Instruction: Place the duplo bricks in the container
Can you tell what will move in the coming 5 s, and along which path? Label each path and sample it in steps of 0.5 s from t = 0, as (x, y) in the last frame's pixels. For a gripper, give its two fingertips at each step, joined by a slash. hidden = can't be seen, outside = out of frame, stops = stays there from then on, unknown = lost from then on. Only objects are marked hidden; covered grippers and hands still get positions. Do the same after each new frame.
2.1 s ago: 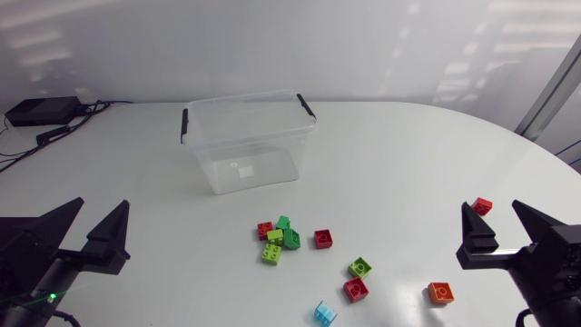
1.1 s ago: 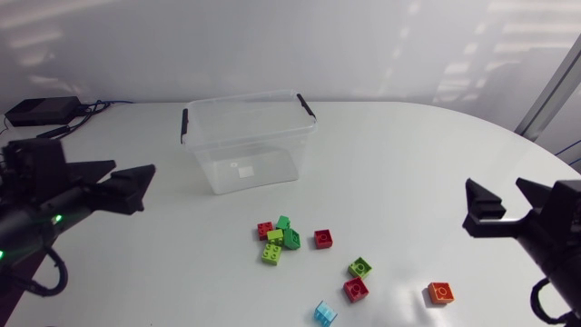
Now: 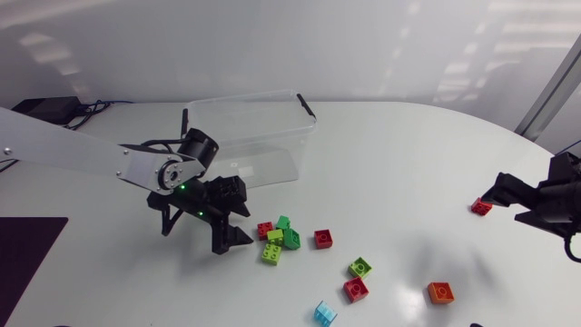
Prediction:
red duplo brick: (265, 230) (265, 230) (265, 230) (263, 225) (247, 197) (220, 126) (224, 130) (225, 160) hidden hidden hidden
red duplo brick: (481, 206) (481, 206) (481, 206) (479, 203) (470, 188) (420, 152) (366, 119) (322, 107) (308, 128) (293, 150) (284, 163)
robot's left gripper: (248, 222)/(250, 250) (262, 225)/(263, 253) (266, 224)/(267, 250) (270, 231)/(270, 248) (252, 201)/(253, 216) (221, 114)/(228, 127) (213, 99)/(232, 115) (204, 97)/(230, 125) (243, 192)/(255, 231) (253, 230)/(272, 259) (262, 253)/(284, 278)
robot's right gripper: (477, 200)/(514, 220) (474, 204)/(513, 219) (462, 202)/(496, 213) (471, 203)/(484, 207) (470, 189)/(483, 192) (409, 150)/(422, 151) (360, 117)/(373, 116) (309, 100)/(321, 98) (274, 109)/(293, 104) (317, 113)/(352, 107) (363, 182)/(400, 174)

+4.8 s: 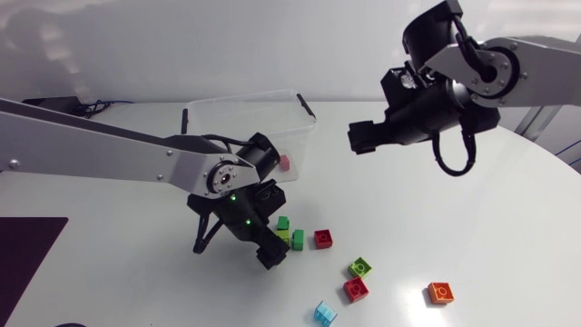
lime duplo brick: hidden hidden (275, 252) (275, 252) (275, 252) (275, 252) (267, 243) (254, 237) (243, 195) (233, 144) (226, 99)
orange duplo brick: (440, 292) (440, 292) (440, 292) (439, 293) (433, 275) (428, 256) (422, 235) (389, 188) (342, 177) (293, 178) (248, 178)
robot's left gripper: (255, 244)/(278, 270) (265, 264)/(280, 279) (257, 229)/(269, 241) (239, 177)/(252, 188) (251, 253)/(272, 276) (260, 254)/(286, 272) (257, 249)/(274, 261) (249, 245)/(261, 254) (211, 175)/(224, 183) (200, 108)/(214, 113) (221, 101)/(233, 106)
robot's right gripper: (351, 150)/(387, 144) (393, 234)/(431, 225) (421, 288)/(459, 284) (427, 301)/(450, 298) (428, 282)/(442, 280) (423, 267)/(436, 265) (422, 252)/(435, 250) (387, 207)/(401, 204) (297, 131)/(310, 129) (272, 111)/(286, 109) (277, 97)/(316, 98)

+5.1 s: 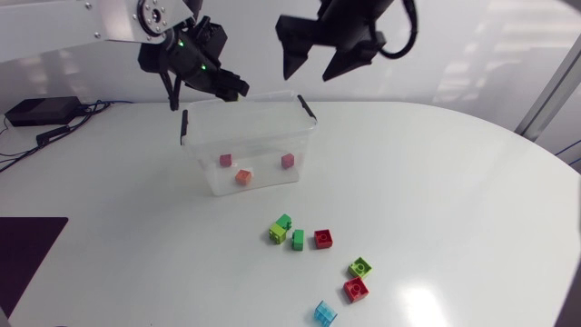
lime duplo brick: (229, 94) (257, 158) (257, 158) (257, 158) (257, 158) hidden hidden (257, 158) stops
lime duplo brick: (360, 268) (360, 268) (360, 268) (360, 268) (371, 268) (350, 175) (323, 145) (296, 115) hidden hidden hidden
lime duplo brick: (278, 233) (278, 233) (278, 233) (278, 233) (278, 233) (278, 233) (280, 235) (282, 237) (285, 238) (290, 237) (294, 237)
robot's left gripper: (224, 99)/(237, 104) (229, 111)/(258, 125) (205, 117)/(238, 147) (218, 199)/(239, 232) (249, 224)/(266, 258) (262, 234)/(278, 265) (263, 252)/(270, 266) (240, 243)/(247, 256) (247, 247)/(254, 259) (273, 238)/(282, 250) (283, 237)/(291, 249)
robot's right gripper: (285, 78)/(328, 80) (337, 162)/(380, 157) (344, 238)/(382, 226) (345, 269)/(375, 256) (364, 273)/(376, 266) (340, 179)/(354, 175) (308, 120)/(322, 118) (281, 107)/(294, 105) (269, 109)/(301, 102) (315, 143)/(356, 132) (331, 253)/(366, 234)

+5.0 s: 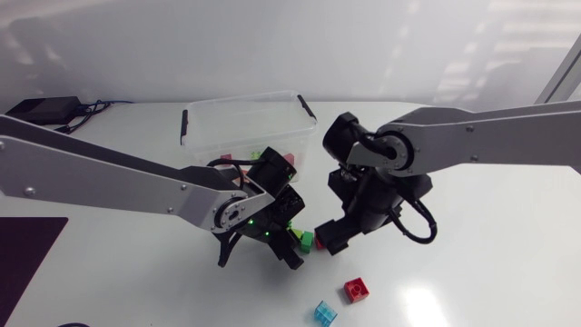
red duplo brick: (356, 290) (357, 291) (357, 283) hidden hidden hidden (327, 146) (302, 119) (291, 128) (283, 146) (276, 164)
robot's left gripper: (283, 237)/(291, 249) (284, 236)/(293, 248) (279, 232)/(288, 243) (274, 228)/(283, 239) (263, 213)/(283, 236) (269, 217)/(282, 230) (261, 221)/(269, 230) (249, 198)/(259, 209) (260, 208)/(275, 236) (269, 220)/(278, 241) (269, 234)/(273, 243)
robot's right gripper: (331, 253)/(366, 234) (348, 306)/(380, 281) (353, 290)/(364, 282) (350, 244)/(361, 237) (350, 245)/(361, 238) (348, 237)/(359, 230) (319, 157)/(332, 154) (288, 121)/(301, 119) (282, 102)/(295, 101) (271, 106)/(289, 104) (292, 130)/(331, 124)

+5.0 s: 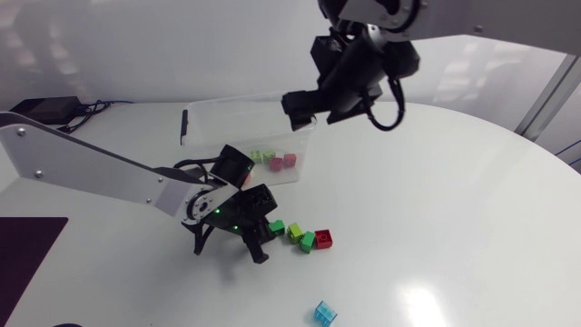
green duplo brick: (277, 228) (245, 130) (241, 111) (256, 153) (262, 172) (262, 172) hidden hidden (262, 172) stops
red duplo brick: (323, 239) (323, 239) (324, 239) (327, 238) (332, 226) (327, 170) (328, 148) (311, 156) (295, 164) (287, 169) (287, 169)
lime duplo brick: (295, 233) (294, 233) (294, 233) (293, 232) (292, 232) (292, 232) (292, 232) (270, 207) (248, 182) (236, 100) (241, 163)
robot's left gripper: (269, 234)/(273, 243) (238, 152)/(244, 160) (236, 108)/(243, 113) (229, 98)/(254, 118) (240, 182)/(254, 220) (280, 217)/(281, 256) (295, 223)/(290, 255) (280, 247)/(278, 256) (249, 221)/(248, 230) (236, 106)/(240, 114) (226, 96)/(245, 115)
robot's right gripper: (292, 130)/(331, 124) (318, 225)/(353, 211) (316, 250)/(348, 234) (316, 246)/(340, 233) (324, 227)/(335, 222) (316, 170)/(329, 166) (317, 149)/(330, 147) (305, 118)/(317, 117) (274, 113)/(301, 110) (299, 163)/(335, 150) (289, 235)/(320, 215)

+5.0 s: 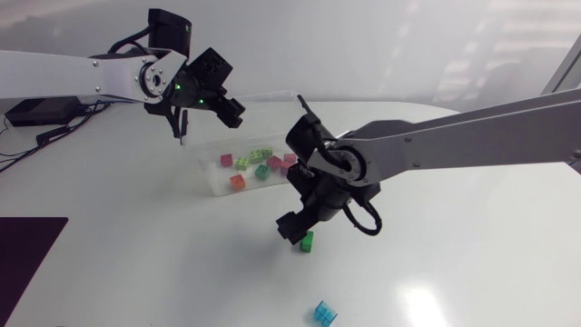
green duplo brick: (307, 242) hidden hidden hidden (273, 116) (257, 156) (254, 163) (254, 163) (254, 163) (254, 163) hidden
translucent blue duplo brick: (325, 313) (325, 313) (325, 313) (325, 313) (325, 313) (325, 313) hidden hidden hidden hidden (278, 162)
robot's left gripper: (226, 96)/(245, 115) (211, 98)/(236, 131) (207, 141)/(225, 182) (208, 181)/(219, 227) (222, 222)/(226, 273) (272, 265)/(266, 317) (305, 278)/outside (318, 301)/outside (324, 318)/outside (308, 259)/(304, 272) (258, 117)/(262, 127)
robot's right gripper: (289, 235)/(320, 215) (299, 253)/(321, 232) (306, 243)/(316, 233) (281, 150)/(295, 144) (266, 112)/(284, 108) (314, 102)/(353, 96) (368, 179)/(405, 171) (386, 183)/(423, 175) (399, 186)/(436, 179) (404, 195)/(441, 187) (440, 208)/(484, 199)

